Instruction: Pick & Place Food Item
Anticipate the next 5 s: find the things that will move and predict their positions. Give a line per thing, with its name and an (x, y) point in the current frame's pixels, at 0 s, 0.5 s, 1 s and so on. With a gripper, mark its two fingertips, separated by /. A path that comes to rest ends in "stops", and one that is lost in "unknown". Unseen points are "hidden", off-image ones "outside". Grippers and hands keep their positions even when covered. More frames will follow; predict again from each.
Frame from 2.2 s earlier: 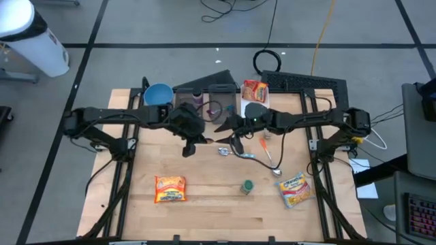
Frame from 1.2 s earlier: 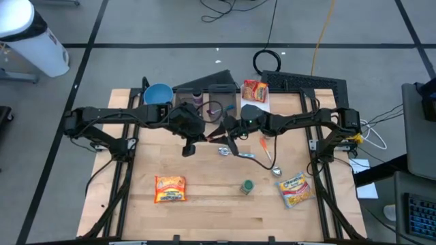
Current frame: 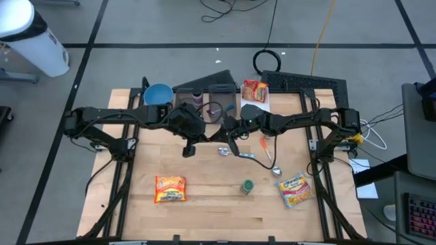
teal-handled utensil: (208, 140) (208, 140) (210, 137) (215, 129) (221, 108) (222, 101) (221, 101) (219, 101) (219, 103) (219, 105) (223, 104)
robot's left gripper: (208, 141)/(208, 141) (208, 139)/(208, 144) (205, 130)/(204, 140) (197, 123)/(196, 134) (196, 133)/(194, 143) stops
robot's right gripper: (209, 139)/(209, 139) (209, 139)/(209, 139) (210, 137)/(210, 137) (211, 127)/(211, 127) (220, 103)/(220, 103) (211, 99)/(211, 99) (209, 97)/(209, 97) (210, 101)/(210, 101) (209, 106)/(209, 106) (208, 109)/(209, 107) (204, 111)/(205, 104)

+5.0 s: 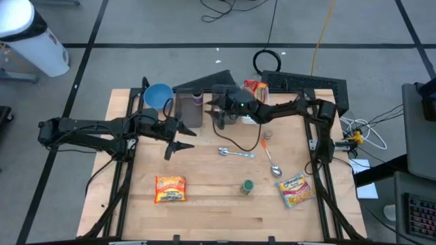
robot's left gripper: (197, 136)/(195, 147) (188, 125)/(189, 136) (184, 129)/(185, 138) (194, 137)/(195, 146) (206, 143)/(206, 153) (211, 141)/(211, 151) (217, 144)/(216, 155) (215, 142)/(213, 151) stops
robot's right gripper: (204, 111)/(205, 104) (211, 115)/(212, 106) (241, 136)/(242, 128) (250, 152)/(250, 145) (253, 159)/(253, 151) (253, 151)/(254, 144) (265, 136)/(269, 130) (265, 137)/(269, 130) (265, 137)/(271, 129) (265, 137)/(271, 130) (263, 139)/(268, 131)

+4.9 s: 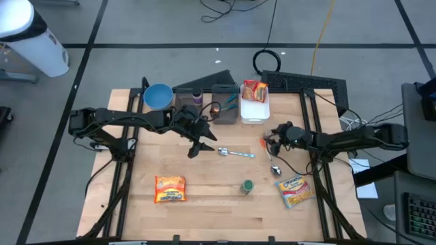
small beige spice jar: (268, 135) (268, 135) (268, 134) (264, 134) (250, 137) (238, 141) (230, 144) stops
robot's left gripper: (217, 141)/(214, 150) (216, 140)/(214, 150) (216, 140)/(214, 150) (216, 140)/(214, 150) (213, 139)/(212, 148) (215, 131)/(213, 142) (218, 135)/(216, 145) (225, 140)/(223, 150) (229, 137)/(227, 147) stops
robot's right gripper: (264, 139)/(269, 132) (263, 139)/(268, 132) (263, 137)/(267, 132) (261, 137)/(264, 132) (245, 140)/(247, 134) (234, 146)/(234, 138) (226, 151)/(225, 144) stops

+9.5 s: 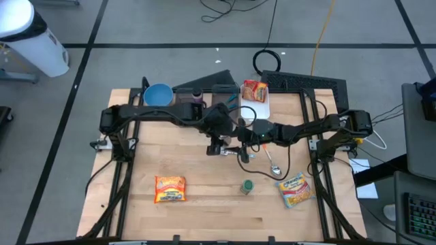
small beige spice jar: (226, 140) (226, 140) (225, 139) (218, 131) (209, 121) (200, 111) (192, 106) (184, 102) (185, 101) stops
robot's left gripper: (228, 133)/(227, 141) (226, 131)/(225, 139) (226, 131)/(225, 139) (224, 130)/(223, 138) (216, 122)/(216, 130) (200, 105)/(202, 112) (188, 107)/(190, 113) (183, 98)/(187, 103) stops
robot's right gripper: (224, 152)/(223, 141) (225, 151)/(224, 141) (225, 153)/(224, 139) (226, 147)/(226, 133) (227, 144)/(227, 130) (231, 142)/(232, 129) (238, 135)/(240, 122) stops

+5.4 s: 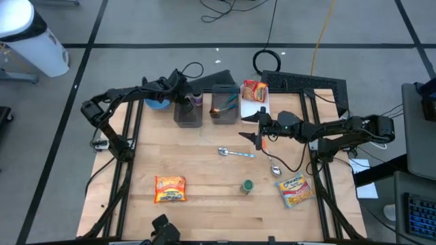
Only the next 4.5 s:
robot's left gripper: (185, 96)/(189, 102) (186, 97)/(190, 103) (185, 96)/(190, 102) (180, 91)/(185, 98) (180, 89)/(186, 95) (185, 92)/(190, 99) (189, 119)/(190, 128) (190, 149)/(187, 159) (195, 153)/(194, 164) (214, 148)/(211, 158)
robot's right gripper: (238, 132)/(241, 120) (238, 133)/(241, 120) (238, 133)/(241, 120) (238, 133)/(241, 120) (238, 132)/(241, 119) (238, 132)/(241, 119) (237, 130)/(240, 118) (231, 145)/(232, 132) (233, 153)/(236, 138) (239, 143)/(245, 130)

